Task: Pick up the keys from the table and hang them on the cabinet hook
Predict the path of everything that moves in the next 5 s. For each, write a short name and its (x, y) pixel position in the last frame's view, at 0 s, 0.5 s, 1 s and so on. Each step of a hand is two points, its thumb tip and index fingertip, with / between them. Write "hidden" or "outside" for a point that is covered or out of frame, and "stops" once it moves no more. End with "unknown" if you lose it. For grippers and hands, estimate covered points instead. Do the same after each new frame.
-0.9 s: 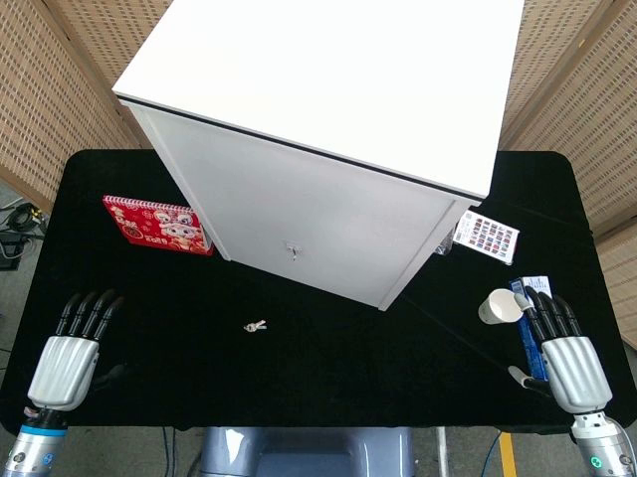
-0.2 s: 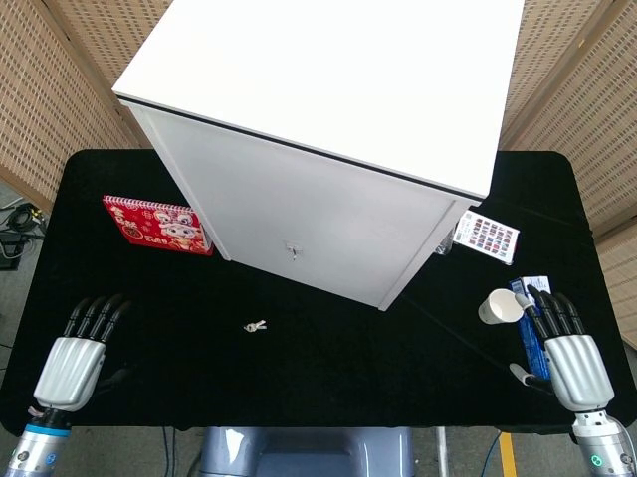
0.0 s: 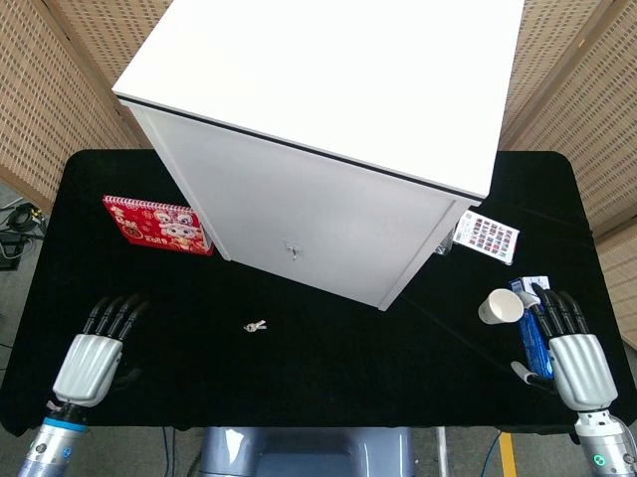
small silver keys: (255, 326) (255, 326) (255, 326) (255, 326) (255, 326) (255, 326) (255, 326) (252, 325) (240, 318) hidden hidden
left robot hand: (140, 371)/(147, 304) (188, 354)/(196, 323) (221, 338)/(227, 324) (236, 331)/(241, 322) (242, 329)/(247, 322) (245, 329)/(250, 323) (246, 329)/(250, 323) (243, 327)/(246, 322) (238, 318)/(242, 313) (243, 305)/(249, 299) (263, 288)/(271, 283)
right robot hand: (512, 363)/(520, 292) (515, 359)/(526, 289) (516, 356)/(530, 287) (518, 354)/(535, 285) (519, 353)/(536, 284) (521, 351)/(540, 283) stops

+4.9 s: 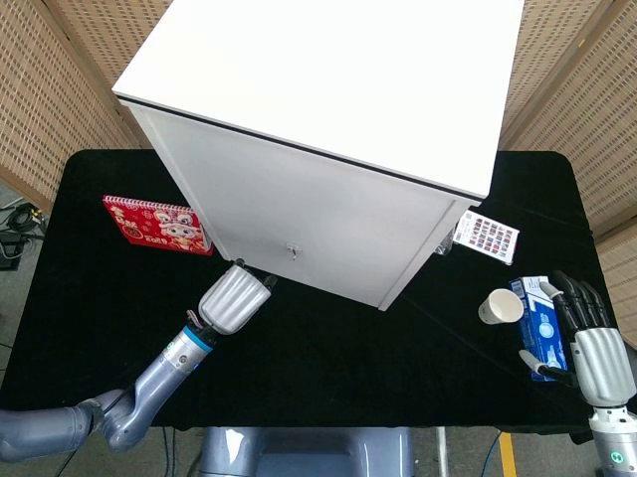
left robot hand: (257, 290)/(265, 285) (279, 281)/(287, 277) (291, 273)/(298, 270) (293, 269)/(300, 266) (295, 268)/(302, 265) stops
right robot hand: (520, 351)/(540, 283) (522, 349)/(545, 281) (525, 347)/(550, 279) (527, 346)/(553, 277) (528, 345)/(555, 277) stops

